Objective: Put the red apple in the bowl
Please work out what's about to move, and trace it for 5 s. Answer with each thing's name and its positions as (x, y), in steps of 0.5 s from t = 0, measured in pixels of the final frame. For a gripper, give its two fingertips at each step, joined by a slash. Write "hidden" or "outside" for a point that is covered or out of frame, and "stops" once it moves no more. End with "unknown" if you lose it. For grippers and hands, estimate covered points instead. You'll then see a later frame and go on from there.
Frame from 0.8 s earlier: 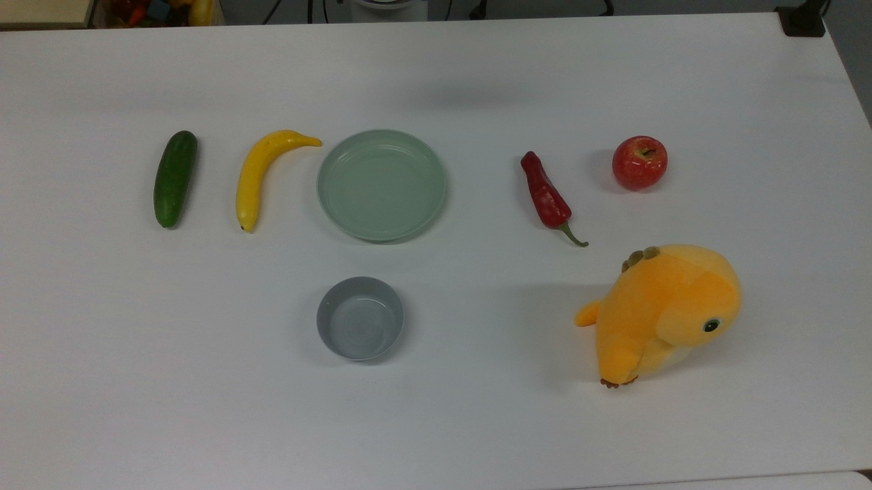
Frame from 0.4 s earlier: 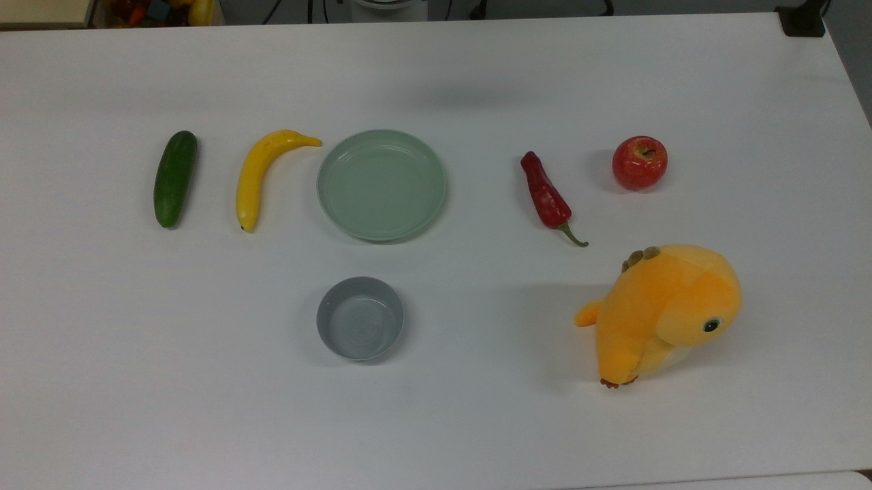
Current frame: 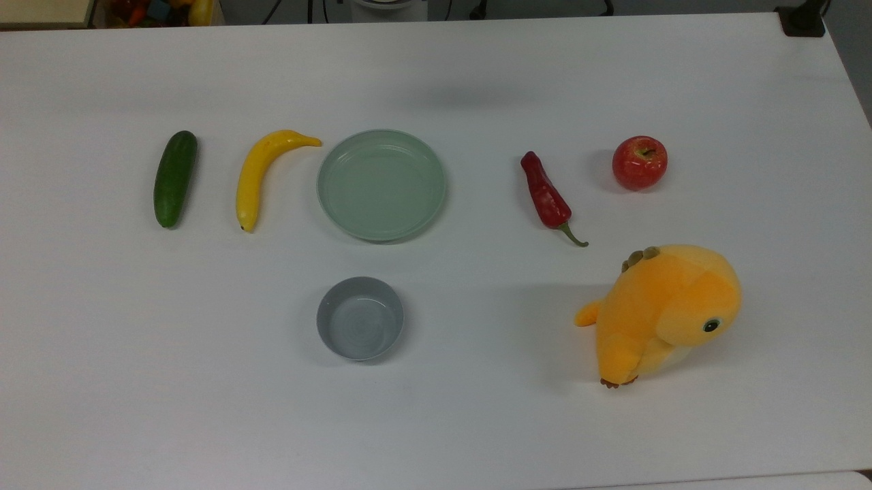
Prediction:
black two-finger gripper: outside (350, 10)/(433, 4) (394, 20)/(473, 9) (458, 20)/(537, 7) (540, 25)/(618, 9) (583, 75)/(656, 61) (611, 124)/(678, 113) (609, 152)/(672, 143) (607, 163)/(665, 156) stops

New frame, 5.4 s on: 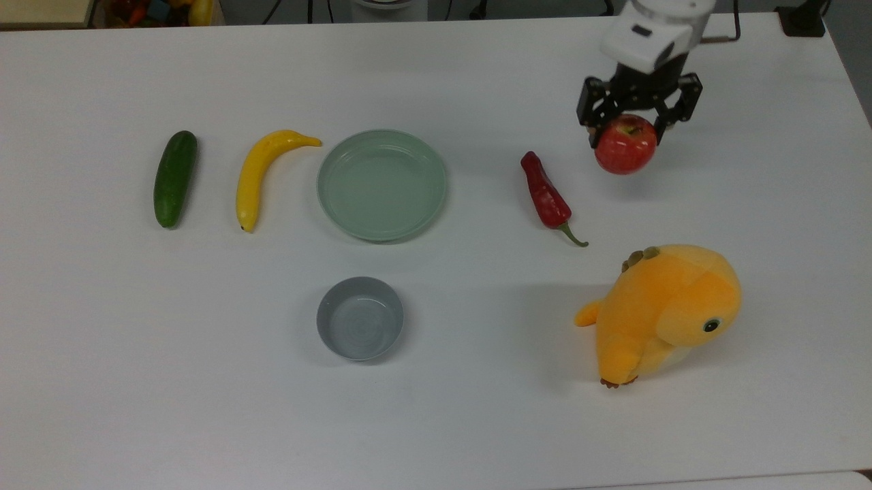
red apple: (625, 144) (548, 91) (438, 105) (384, 168) (352, 235) (356, 286) (360, 306) (364, 318) (365, 325) stops
black two-finger gripper: (594, 147)/(657, 143) (512, 97)/(585, 90) (401, 112)/(476, 102) (348, 174)/(422, 166) (318, 239)/(390, 234) (324, 289)/(390, 285) (329, 308)/(392, 303) (328, 312)/(396, 307) (321, 292)/(397, 287) (310, 247)/(392, 243) (266, 37)/(354, 34)

